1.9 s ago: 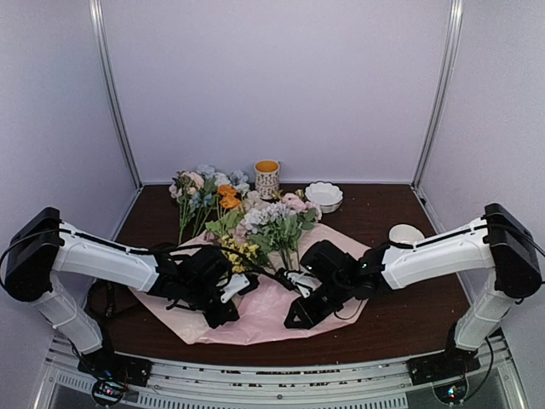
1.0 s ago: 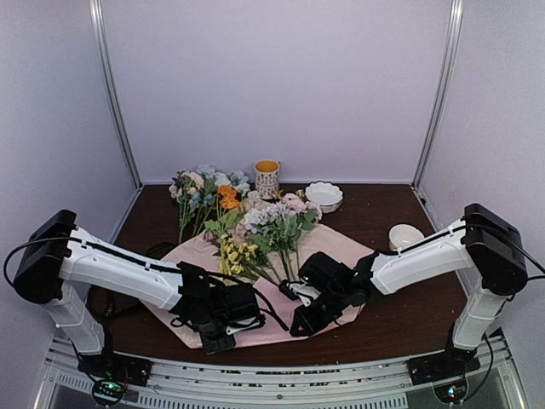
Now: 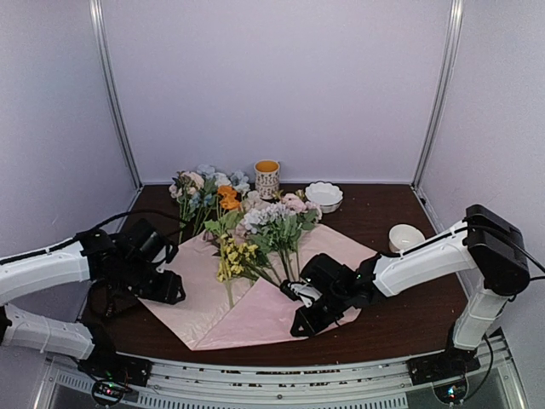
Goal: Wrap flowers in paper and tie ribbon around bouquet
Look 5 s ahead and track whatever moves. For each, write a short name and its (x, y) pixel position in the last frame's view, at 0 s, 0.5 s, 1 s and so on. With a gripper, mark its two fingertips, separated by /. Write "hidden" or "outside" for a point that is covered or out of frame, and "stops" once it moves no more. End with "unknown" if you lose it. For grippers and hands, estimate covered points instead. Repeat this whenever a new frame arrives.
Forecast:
pink wrapping paper: (254, 291) (254, 291) (255, 291) (255, 290) (274, 286) (288, 281) (290, 280) (290, 280) (290, 280) (293, 275) (295, 270)
robot's left gripper: (167, 295)/(185, 298) (146, 313)/(167, 303) (158, 307)/(162, 305) (158, 296)/(158, 296) (187, 262)/(188, 262) (256, 228)/(256, 228) (275, 242)/(276, 242) (277, 239)/(277, 239) (277, 238)/(277, 238) (260, 208)/(274, 210) (229, 212)/(244, 219)
robot's right gripper: (293, 334)/(294, 333) (293, 334)/(294, 333) (291, 332)/(292, 331) (274, 322)/(275, 321) (275, 321)/(275, 320) (273, 320)/(274, 320) (289, 308)/(290, 308) (287, 295)/(303, 293) (292, 298)/(292, 298) (303, 312)/(304, 312) (309, 315)/(309, 315)

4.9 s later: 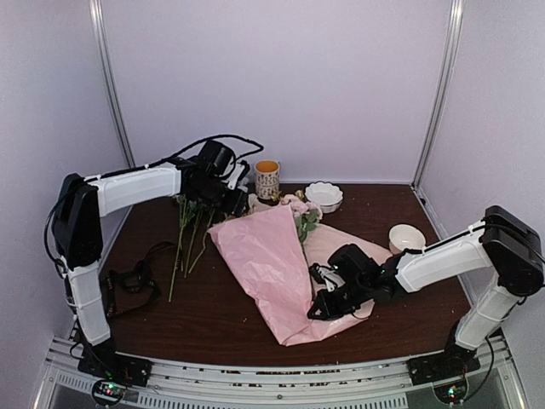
robot's left gripper: (232, 204)/(248, 210) (218, 229)/(232, 237) (191, 225)/(206, 231) (238, 233)/(252, 246) (267, 273)/(278, 287) (270, 276)/(281, 290) (270, 268)/(282, 281) (274, 213)/(288, 224) (276, 225)/(289, 236) stops
robot's right gripper: (309, 316)/(309, 316) (311, 314)/(311, 314) (311, 313)/(312, 313) (312, 312)/(312, 312) (312, 312)/(313, 312) (306, 297)/(309, 296) (303, 321)/(304, 321) (303, 322)/(304, 321) (307, 321)/(309, 321) (360, 266)/(375, 270) (377, 271)/(398, 279)

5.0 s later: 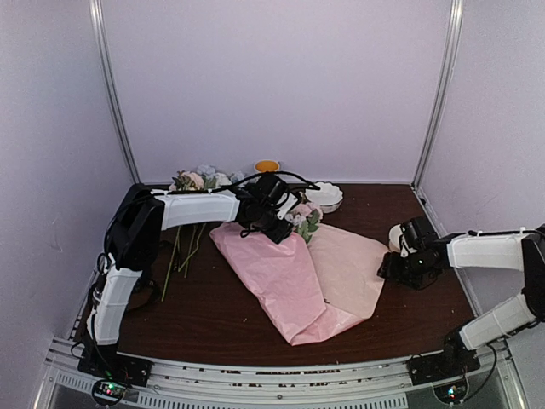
pink wrapping paper: (297, 274) (296, 274) (295, 273) (289, 274) (284, 276) (283, 276) (283, 276) (283, 276) (278, 273) stops
robot's left gripper: (275, 225)/(288, 236) (275, 226)/(288, 236) (275, 226)/(288, 237) (275, 226)/(288, 237) (271, 226)/(285, 236) (255, 207)/(273, 217) (252, 242)/(270, 252) (273, 247)/(288, 258) (271, 248)/(271, 248) (267, 251)/(267, 251) (267, 251)/(267, 251)
robot's right gripper: (378, 273)/(398, 280) (369, 268)/(377, 272) (359, 248)/(359, 249) (288, 255)/(289, 255) (281, 285)/(281, 285) (276, 287)/(281, 287) (261, 288)/(283, 286) (263, 287)/(283, 286) (269, 282)/(290, 280) (319, 297)/(344, 290) (315, 318)/(324, 313)

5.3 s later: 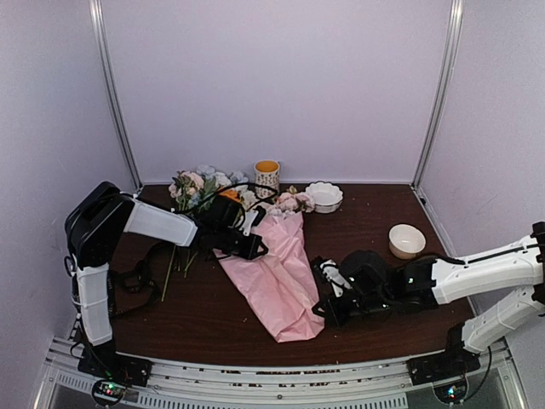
robot's left gripper: (266, 251)/(266, 251) (264, 252)/(264, 252) (264, 252)/(264, 252) (262, 252)/(266, 253) (246, 238)/(264, 242) (249, 249)/(270, 260) (254, 262)/(272, 279) (252, 264)/(265, 277) (248, 263)/(258, 271) (248, 266)/(272, 287) (256, 270)/(257, 270)
robot's right gripper: (313, 311)/(314, 311) (285, 335)/(286, 333) (279, 313)/(291, 294) (285, 309)/(289, 306) (274, 312)/(278, 310) stops

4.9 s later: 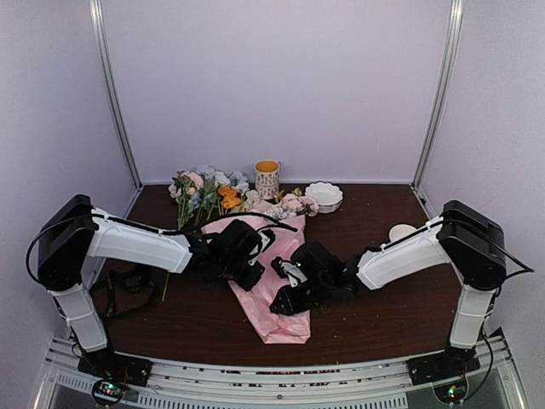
pink wrapping paper: (266, 273) (261, 271) (257, 267) (257, 267) (258, 264) stops
robot's left gripper: (255, 269)/(257, 270) (246, 267)/(246, 268) (241, 266)/(241, 266) (243, 265)/(243, 265) (245, 264)/(245, 264) stops
robot's right gripper: (271, 310)/(276, 309) (269, 310)/(278, 307) (283, 308)/(292, 303) (265, 327)/(272, 319) (257, 319)/(257, 319) (270, 318)/(282, 303) (282, 314)/(283, 314) (265, 323)/(265, 323) (252, 349)/(257, 335) (262, 315)/(267, 309) (280, 321)/(287, 313)

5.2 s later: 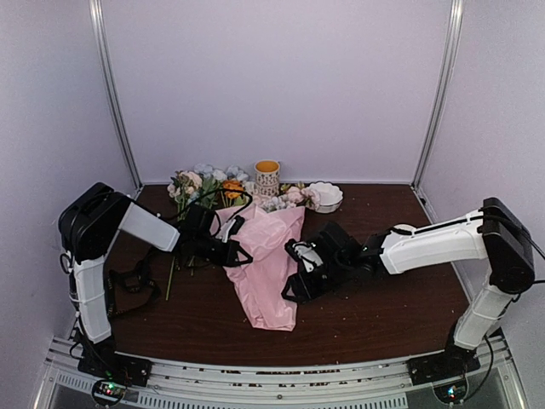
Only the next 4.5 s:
pink wrapping paper: (262, 264) (262, 264) (267, 285) (268, 290) (263, 289) (258, 288) (255, 286) stops
bouquet of artificial flowers: (267, 227) (267, 227) (270, 241) (272, 245) (269, 245) (267, 245) (265, 244) stops
robot's left gripper: (250, 263)/(250, 263) (250, 262)/(250, 262) (250, 284)/(250, 284) (249, 292)/(249, 292) (238, 287)/(239, 288) (240, 255)/(248, 258) (235, 254)/(235, 254) (236, 259)/(236, 259) stops
robot's right gripper: (282, 297)/(299, 290) (287, 305)/(289, 305) (297, 329)/(297, 329) (304, 330)/(310, 327) (275, 317)/(279, 315) (273, 318)/(277, 316) (271, 320)/(275, 318) (288, 327)/(292, 323) (275, 266)/(281, 263) (296, 258)/(310, 255)

